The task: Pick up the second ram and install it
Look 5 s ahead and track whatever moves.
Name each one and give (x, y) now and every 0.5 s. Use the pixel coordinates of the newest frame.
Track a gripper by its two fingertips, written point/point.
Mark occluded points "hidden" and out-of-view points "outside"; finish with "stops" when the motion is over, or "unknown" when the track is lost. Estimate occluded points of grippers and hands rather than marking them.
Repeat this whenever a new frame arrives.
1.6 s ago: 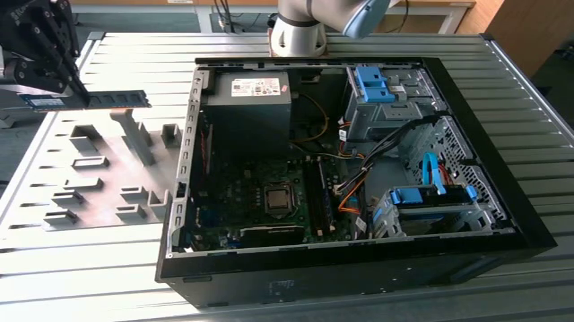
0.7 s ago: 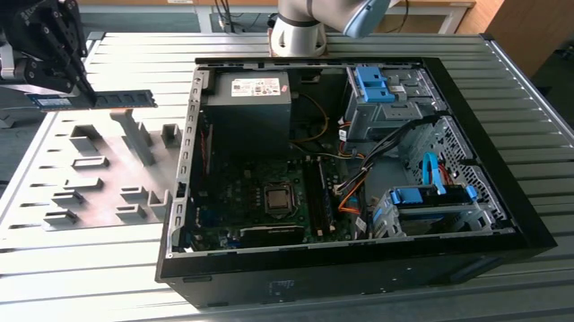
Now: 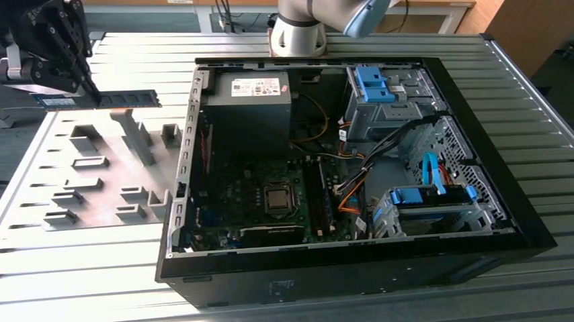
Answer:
blue RAM stick: (97, 100) (100, 100) (104, 100) (107, 100) (111, 99) (115, 99) (118, 99) (123, 99) (127, 99) (131, 99) (135, 99)
gripper: (94, 110)/(93, 113) (97, 110)/(96, 113) (101, 110)/(100, 113) (105, 110)/(104, 113) (109, 110)/(108, 113) (113, 110)/(112, 112) (116, 110)/(116, 112) (120, 110)/(119, 112) (124, 110)/(123, 112) (128, 109)/(127, 112) (132, 109)/(131, 112)

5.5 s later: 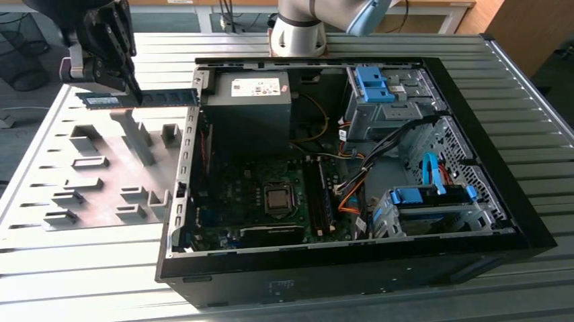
blue RAM stick: (138, 99) (143, 99) (147, 98) (150, 98) (154, 98) (158, 98) (162, 98) (165, 98) (169, 98) (173, 98) (178, 98)
gripper: (136, 109)/(135, 112) (139, 109)/(139, 112) (143, 109)/(142, 112) (147, 109)/(146, 111) (150, 109)/(150, 111) (154, 109)/(154, 111) (158, 109)/(157, 111) (162, 108)/(161, 111) (165, 108)/(165, 111) (169, 108)/(169, 111) (174, 108)/(173, 111)

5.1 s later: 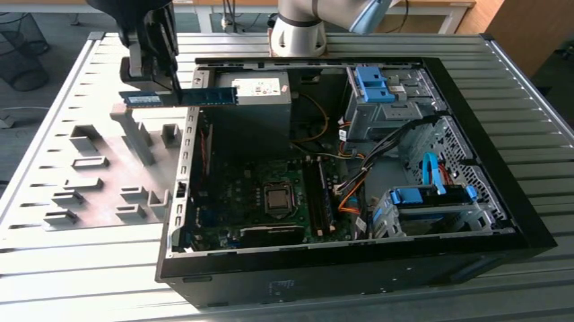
blue RAM stick: (178, 98) (183, 98) (187, 98) (192, 98) (196, 98) (201, 97) (206, 97) (211, 97) (217, 97) (222, 97) (226, 97)
gripper: (174, 108)/(174, 111) (178, 108)/(178, 111) (183, 108)/(182, 110) (187, 108)/(187, 110) (192, 108)/(192, 110) (197, 107)/(196, 110) (202, 107)/(201, 110) (207, 107)/(207, 110) (212, 107)/(212, 110) (216, 107)/(216, 109) (220, 107)/(220, 109)

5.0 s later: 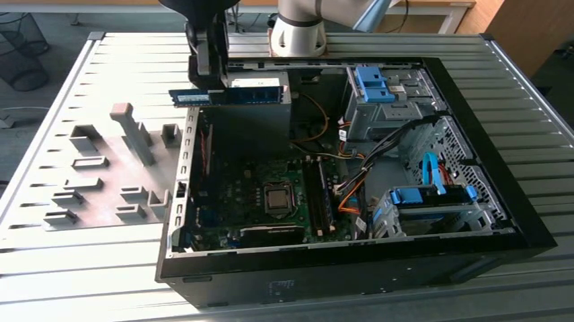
blue RAM stick: (226, 97) (231, 97) (235, 96) (240, 96) (245, 96) (250, 96) (256, 96) (263, 96) (269, 96) (275, 96) (283, 95)
gripper: (220, 107)/(220, 109) (225, 107)/(225, 109) (230, 107)/(230, 109) (235, 106)/(235, 109) (240, 106)/(240, 109) (245, 106)/(245, 109) (249, 106)/(249, 108) (255, 106)/(255, 108) (261, 106)/(261, 108) (267, 105)/(267, 108) (273, 105)/(273, 108)

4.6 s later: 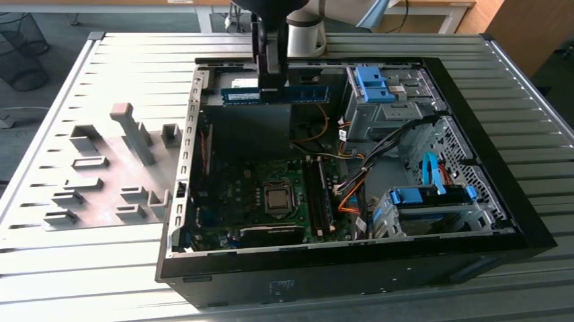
blue RAM stick: (276, 96) (284, 95) (292, 95) (302, 95) (312, 95) (321, 95) stops
gripper: (268, 105)/(268, 108) (275, 105)/(275, 108) (284, 105)/(285, 107) (294, 105)/(294, 107) (303, 104)/(303, 107) (311, 104)/(312, 107) stops

